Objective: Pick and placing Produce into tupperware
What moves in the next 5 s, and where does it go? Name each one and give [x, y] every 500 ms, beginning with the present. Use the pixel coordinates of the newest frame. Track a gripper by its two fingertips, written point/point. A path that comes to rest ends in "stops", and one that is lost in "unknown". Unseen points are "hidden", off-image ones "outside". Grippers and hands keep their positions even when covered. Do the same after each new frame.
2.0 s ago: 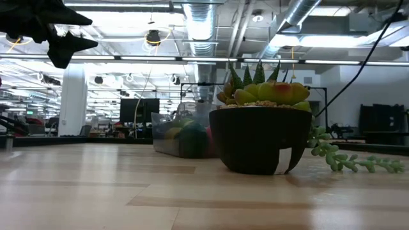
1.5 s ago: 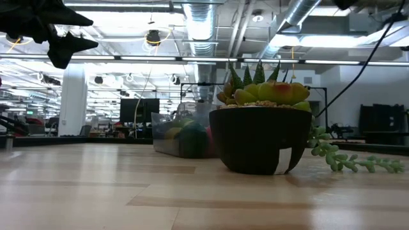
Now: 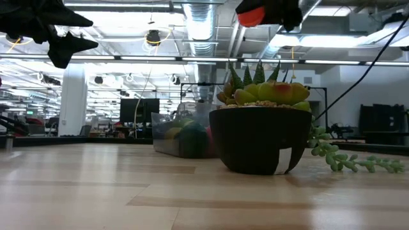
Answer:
orange fruit: [251, 13] [234, 36] [218, 59] [204, 78] [204, 86] [206, 92] [212, 96] [210, 118] [210, 127] stops
robot's left gripper: [98, 45]/[92, 26] [98, 45]/[92, 26] [98, 45]/[94, 27] [98, 47]/[94, 29] [98, 48]/[94, 30] [98, 48]/[94, 30] [98, 48]/[95, 31] [98, 48]/[95, 31] [98, 49]/[95, 32] [98, 51]/[95, 32] [95, 59]/[93, 41]
robot's right gripper: [238, 12]/[244, 24] [224, 19]/[228, 33] [205, 43]/[209, 59] [191, 73]/[194, 91] [189, 78]/[191, 97] [192, 81]/[196, 98] [201, 89]/[206, 105] [200, 87]/[206, 104] [203, 67]/[207, 83] [237, 29]/[240, 47] [269, 32]/[271, 49]

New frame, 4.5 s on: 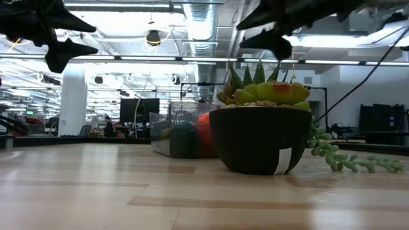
robot's left gripper: [98, 51]/[95, 32] [95, 59]/[93, 41] [98, 36]/[90, 20] [98, 19]/[87, 7] [98, 10]/outside [98, 2]/outside outside outside outside outside [89, 1]/outside
robot's right gripper: [237, 29]/[240, 47] [269, 32]/[271, 49] [293, 9]/[291, 24] outside/[317, 11] outside/[321, 11] outside outside outside/[332, 5] [349, 11]/[330, 32] [338, 22]/[324, 41] [344, 40]/[327, 57]

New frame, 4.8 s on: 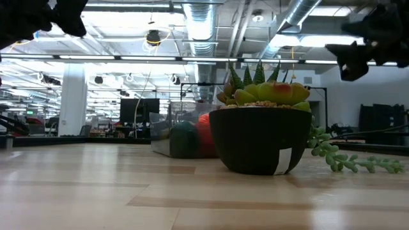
robot's left gripper: outside [91, 18]/[67, 9] [80, 23]/[49, 20] [80, 24]/[50, 21] [92, 37]/[69, 34] [101, 51]/[83, 46] [103, 52]/[86, 46] [104, 54]/[90, 45] stops
robot's right gripper: [342, 29]/[325, 47] [342, 43]/[325, 58] stops

